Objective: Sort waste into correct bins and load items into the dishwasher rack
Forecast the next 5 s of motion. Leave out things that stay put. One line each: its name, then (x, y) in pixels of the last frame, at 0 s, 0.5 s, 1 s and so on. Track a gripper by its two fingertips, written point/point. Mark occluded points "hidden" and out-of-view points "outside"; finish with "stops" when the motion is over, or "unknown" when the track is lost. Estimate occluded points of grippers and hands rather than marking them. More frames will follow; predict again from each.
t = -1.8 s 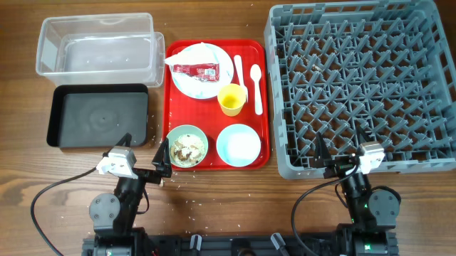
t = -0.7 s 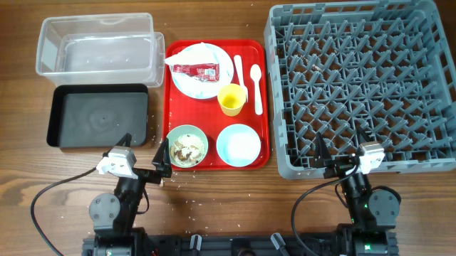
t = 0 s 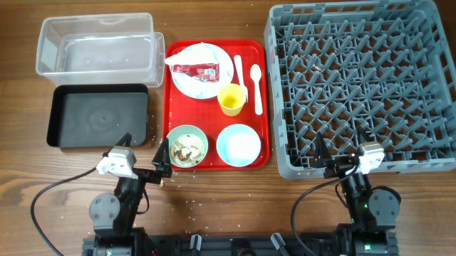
white napkin: (199, 68) (199, 68) (199, 68) (199, 68) (199, 68) (199, 68) (202, 69) (205, 70) (203, 61) (181, 50) (151, 51)
robot's left gripper: (131, 134)/(165, 138) (131, 134)/(165, 138) (123, 126)/(161, 133) (111, 100)/(153, 107) (153, 41)/(188, 39) (179, 68)/(209, 66) (184, 76)/(213, 70) (197, 77)/(197, 77) (195, 47)/(195, 47) (180, 45)/(180, 45) (116, 31)/(116, 31)
robot's right gripper: (319, 133)/(357, 127) (320, 131)/(359, 124) (324, 130)/(368, 118) (319, 102)/(363, 82) (315, 87)/(352, 76) (310, 91)/(344, 85) stops

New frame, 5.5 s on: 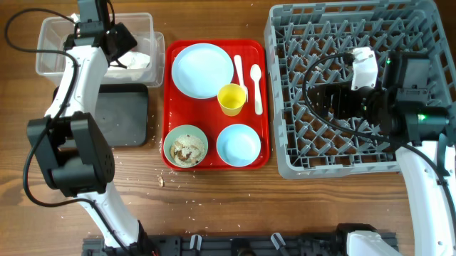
yellow cup: (232, 100) (232, 100) (232, 100) (235, 87) (239, 72) (243, 63) (245, 65) (244, 68) (294, 61) (316, 129) (309, 135)
robot's left gripper: (106, 55)/(129, 40) (179, 67)/(204, 66) (214, 91)/(231, 95) (223, 93)/(223, 93) (228, 66)/(228, 66) (240, 70)/(240, 70) (241, 70)/(241, 70) (242, 72)/(243, 68) (225, 65)/(228, 59) (192, 71)/(204, 68) (186, 75)/(199, 72)
robot's right gripper: (309, 93)/(343, 87) (309, 93)/(343, 87) (309, 93)/(343, 87) (309, 91)/(343, 89) (283, 71)/(298, 60) (252, 80)/(255, 63) (252, 78)/(255, 64) (246, 78)/(250, 68) (298, 68)/(305, 72) (310, 125)/(334, 132) (297, 137)/(325, 143)

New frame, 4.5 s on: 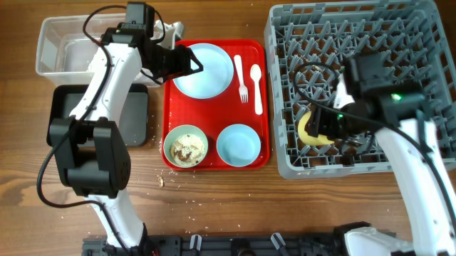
yellow cup: (316, 129) (309, 135) (306, 139) stops
green bowl: (186, 146) (186, 146) (186, 146) (186, 146) (186, 146) (188, 140) (194, 125) (139, 106) (100, 90) (105, 80) (103, 80)
rice and food scraps: (187, 151) (187, 151) (187, 151) (187, 151) (187, 151) (190, 145) (196, 129) (136, 114) (96, 108) (107, 115) (110, 117)
robot's left gripper: (192, 71)/(204, 68) (186, 75)/(199, 72) (178, 74)/(192, 70) (191, 116)/(204, 112) (199, 135)/(209, 131) (200, 137)/(204, 136) (211, 123)/(211, 123) (154, 88)/(154, 88) (96, 82)/(96, 82) (94, 67)/(94, 67) (87, 68)/(87, 68)
robot's right gripper: (310, 125)/(334, 132) (297, 137)/(325, 143) (282, 99)/(313, 103) (256, 97)/(286, 96) (264, 94)/(295, 93) stops

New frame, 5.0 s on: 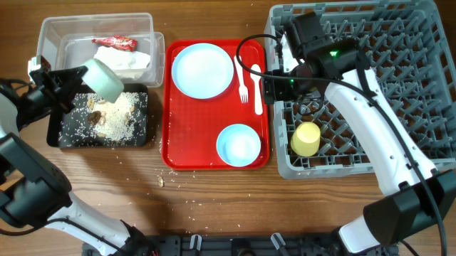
green bowl: (103, 80) (108, 91) (148, 102) (189, 113) (197, 115) stops
light blue bowl: (239, 145) (239, 145) (239, 145) (239, 145) (239, 145) (239, 145) (239, 130) (239, 115) (242, 103) (247, 92) (267, 68)
robot's left gripper: (87, 68)/(87, 68) (94, 78)/(94, 78) (168, 85)/(168, 85) (214, 113)/(217, 113) (212, 122)/(232, 120) (215, 145)/(229, 144) (222, 140)/(222, 140) (225, 121)/(225, 121) (220, 105)/(220, 105) (212, 106)/(233, 99) (179, 84)/(202, 74)
robot's right gripper: (264, 95)/(295, 92) (265, 96)/(295, 92) (264, 95)/(295, 91) (264, 95)/(295, 92) (263, 93)/(294, 88) (263, 92)/(294, 88) (263, 92)/(294, 88) (258, 89)/(287, 85) (253, 93)/(272, 92) (267, 92)/(267, 92) (351, 4)/(352, 4)

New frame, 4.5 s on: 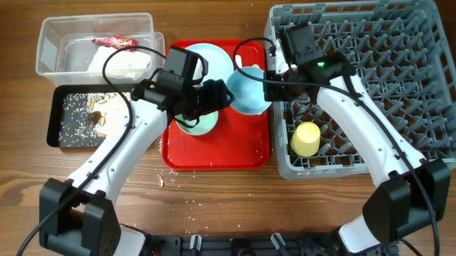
green bowl: (197, 115) (197, 115) (197, 115) (197, 115) (197, 115) (208, 112) (249, 98) (290, 84) (302, 82) (297, 90) (299, 94)
light blue bowl: (249, 90) (269, 67) (288, 43) (301, 28) (294, 40) (289, 50) (289, 50) (289, 50) (291, 46) (291, 46) (290, 50)
robot's left gripper: (211, 106)/(233, 98) (174, 80)/(198, 70) (112, 71)/(145, 55) stops
robot's right gripper: (270, 90)/(270, 90) outside (324, 15)/(326, 14) (291, 36)/(304, 26) (247, 40)/(269, 25) (216, 116)/(228, 115) (322, 37)/(322, 37) (333, 63)/(334, 62) (275, 102)/(301, 80) (249, 128)/(266, 122) (226, 66)/(244, 66)

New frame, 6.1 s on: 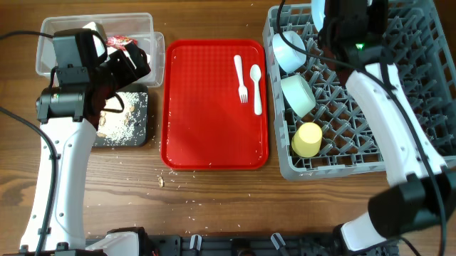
light blue plate: (329, 7) (333, 39) stops
white plastic fork: (241, 79) (241, 79) (241, 79) (239, 80) (236, 82) (228, 95) (233, 96) (280, 98) (327, 99) (355, 100) hidden
robot's right gripper: outside (316, 7)/outside (229, 93)/(248, 93) (234, 92)/(245, 92) (236, 86)/(244, 86) (234, 95)/(242, 96) (220, 97)/(233, 95) (224, 97)/(225, 97) (340, 81)/(342, 81) (336, 95)/(351, 99) (233, 61)/(252, 57)

